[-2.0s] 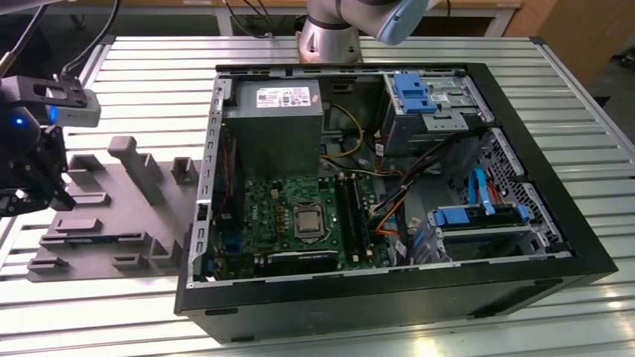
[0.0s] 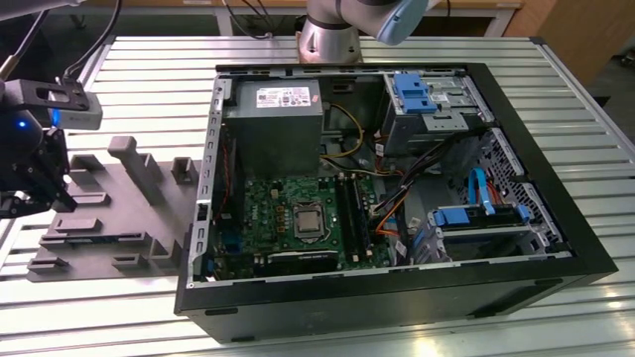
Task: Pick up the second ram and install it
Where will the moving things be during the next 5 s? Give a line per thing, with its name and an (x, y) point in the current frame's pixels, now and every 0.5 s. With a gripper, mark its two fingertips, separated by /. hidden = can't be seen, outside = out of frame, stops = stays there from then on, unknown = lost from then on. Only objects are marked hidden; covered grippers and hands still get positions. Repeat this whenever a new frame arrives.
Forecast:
gripper: (72, 212)/(72, 213) (73, 214)/(73, 214) (74, 216)/(74, 216) (75, 217)/(75, 218) (76, 218)/(76, 219) (76, 219)/(76, 219) (76, 219)/(76, 220) (76, 219)/(76, 220) (78, 215)/(74, 224) (81, 209)/(71, 230) (81, 209)/(72, 230)

